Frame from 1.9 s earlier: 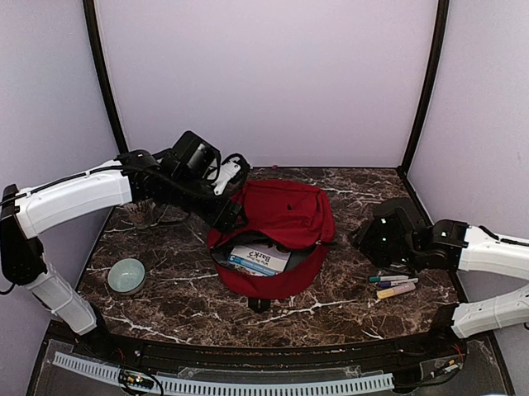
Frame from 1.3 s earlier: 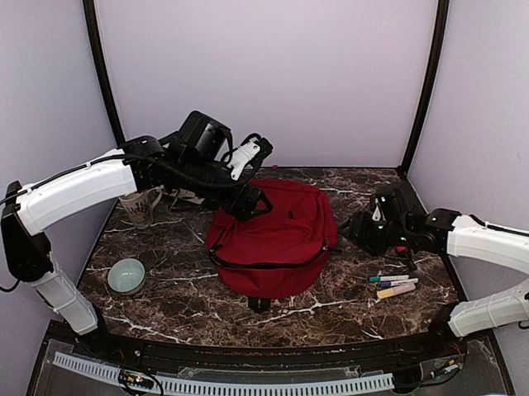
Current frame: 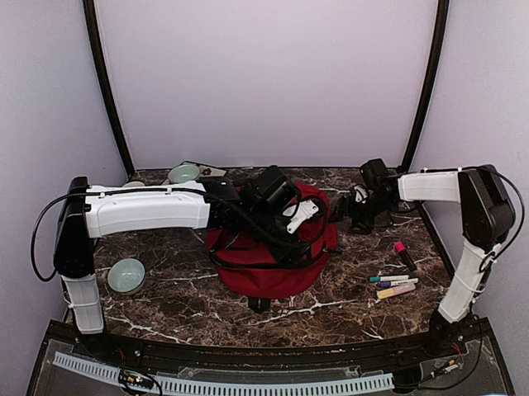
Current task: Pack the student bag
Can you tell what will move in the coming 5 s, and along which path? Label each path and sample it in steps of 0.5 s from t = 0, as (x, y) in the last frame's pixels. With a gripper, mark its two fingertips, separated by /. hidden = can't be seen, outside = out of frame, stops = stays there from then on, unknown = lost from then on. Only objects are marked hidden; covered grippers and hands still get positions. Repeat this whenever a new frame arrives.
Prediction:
red backpack: (271, 238) (271, 238) (273, 243) (273, 251) (272, 253) (272, 254) (273, 254) (273, 253) (272, 253) (273, 252) (273, 249)
robot's left gripper: (294, 241)/(308, 259) (281, 242)/(295, 261) (283, 245)/(295, 263) (303, 252)/(313, 275) (302, 263)/(313, 284) (308, 271)/(315, 285) (311, 278)/(312, 279) (284, 275)/(284, 275) (270, 276)/(270, 276) (259, 275)/(259, 276) (256, 273)/(257, 274)
robot's right gripper: (329, 220)/(347, 231) (319, 231)/(327, 235) (335, 245)/(335, 245) (327, 254)/(327, 254) (327, 258)/(327, 259) (326, 260)/(326, 260) (326, 261)/(326, 261) (325, 262)/(325, 262) (323, 262)/(323, 262) (326, 260)/(326, 260) (327, 248)/(328, 248)

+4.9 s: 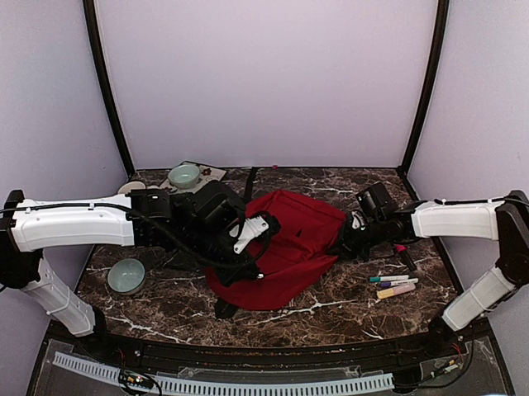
robot's left gripper: (256, 273)/(257, 274) (260, 269)/(261, 270) (277, 265)/(277, 265) (275, 259)/(275, 260) (272, 256)/(272, 257) (271, 259)/(272, 259) (265, 257)/(266, 257) (263, 256)/(264, 257) (238, 240)/(238, 241) (233, 239)/(234, 240) (257, 225)/(258, 225)
robot's right gripper: (329, 252)/(329, 252) (318, 239)/(325, 244) (327, 230)/(348, 237) (317, 258)/(336, 242) (298, 281)/(307, 245) (283, 282)/(290, 247) (277, 282)/(284, 258) (277, 274)/(277, 273) (294, 273)/(294, 272) (296, 273)/(305, 258) (287, 263)/(301, 243)

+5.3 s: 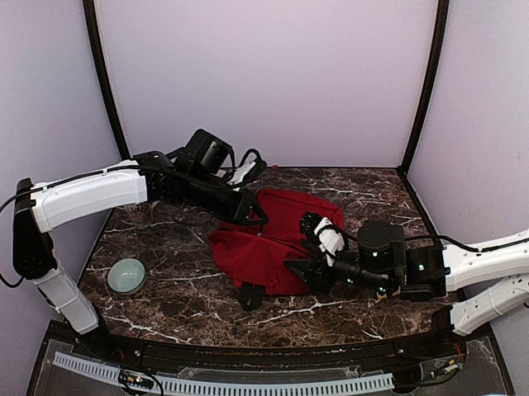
red backpack: (277, 243) (277, 243) (277, 243) (277, 243) (279, 245) (284, 248) (289, 251) (292, 255) stops
robot's left gripper: (265, 220)/(266, 220) (266, 220)/(267, 220) (268, 221)/(268, 221) (268, 226)/(268, 226) (262, 226)/(262, 226) (228, 228)/(229, 229) (238, 235)/(238, 236) (242, 241)/(243, 241) (256, 250)/(257, 250) (261, 248)/(262, 248) (248, 239)/(249, 240)
robot's right gripper: (284, 263)/(298, 243) (278, 265)/(292, 245) (266, 261)/(282, 239) (266, 254)/(269, 248) (283, 252)/(283, 252) (300, 263)/(300, 263) (308, 272)/(308, 272) (313, 284)/(314, 283) (275, 290)/(292, 265) (257, 281)/(267, 265) (269, 276)/(269, 275)

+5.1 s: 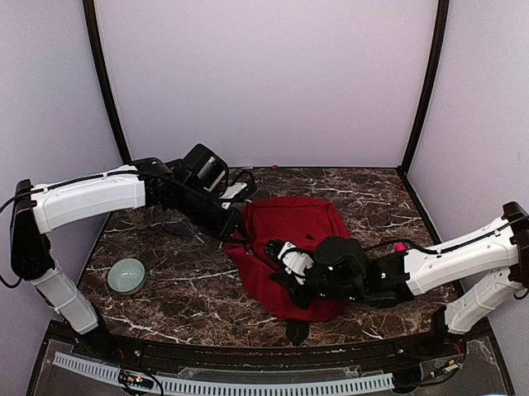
red backpack: (291, 258) (291, 264) (291, 264) (291, 264) (291, 264) (290, 264) (287, 264) (283, 263) (276, 264) stops
robot's left gripper: (246, 240)/(247, 240) (241, 251)/(242, 251) (235, 240)/(243, 241) (219, 207)/(243, 213) (252, 242)/(267, 251) (249, 286)/(262, 295) (239, 293)/(249, 300) (231, 280)/(240, 286) (246, 303)/(253, 308) (276, 262)/(285, 267) (272, 228)/(292, 226)
robot's right gripper: (269, 278)/(270, 277) (271, 295)/(271, 294) (269, 300)/(284, 278) (312, 214)/(335, 207) (332, 234)/(355, 236) (322, 239)/(344, 240) (326, 245)/(329, 245) (330, 252)/(331, 252) (303, 234)/(306, 235) (297, 229)/(310, 230) (314, 215)/(330, 220)

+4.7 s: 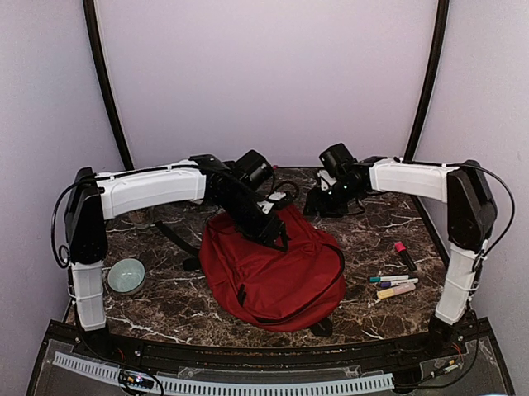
robot's left gripper: (270, 244)/(285, 249) (273, 233)/(293, 228) (276, 239)/(292, 230) (289, 236)/(290, 235) (290, 236)/(291, 235) (289, 239)/(290, 238) (281, 244)/(282, 243) (270, 244)/(271, 244) (262, 247)/(263, 247) stops
robot's right gripper: (304, 214)/(320, 215) (310, 234)/(327, 239) (306, 241)/(323, 246) (308, 243)/(325, 248) (303, 233)/(318, 237) (302, 244)/(315, 246) (305, 242)/(318, 245) (306, 241)/(319, 245) (306, 232)/(319, 235) (291, 246)/(302, 248) (299, 257)/(303, 258)

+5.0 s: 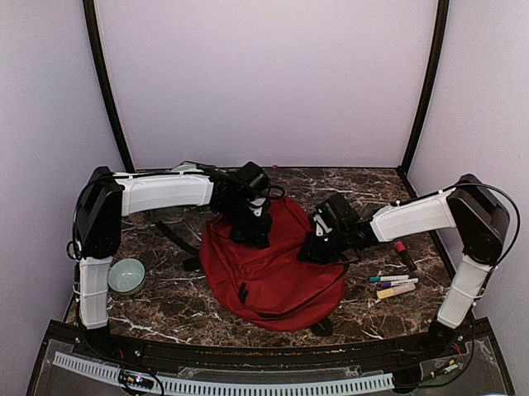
red backpack: (273, 265) (273, 264) (273, 262) (273, 251) stops
robot's left gripper: (266, 248)/(267, 248) (246, 252)/(247, 252) (241, 257)/(242, 257) (246, 254)/(251, 253) (243, 221)/(260, 228) (241, 230)/(257, 241) (254, 228)/(268, 242) (254, 238)/(268, 253) (247, 240)/(254, 248) (254, 236)/(269, 250) (263, 234)/(273, 244)
robot's right gripper: (299, 257)/(303, 258) (298, 254)/(301, 255) (294, 249)/(298, 249) (305, 235)/(311, 235) (286, 215)/(293, 217) (273, 226)/(278, 228) (281, 242)/(284, 244) (286, 243)/(288, 245) stops

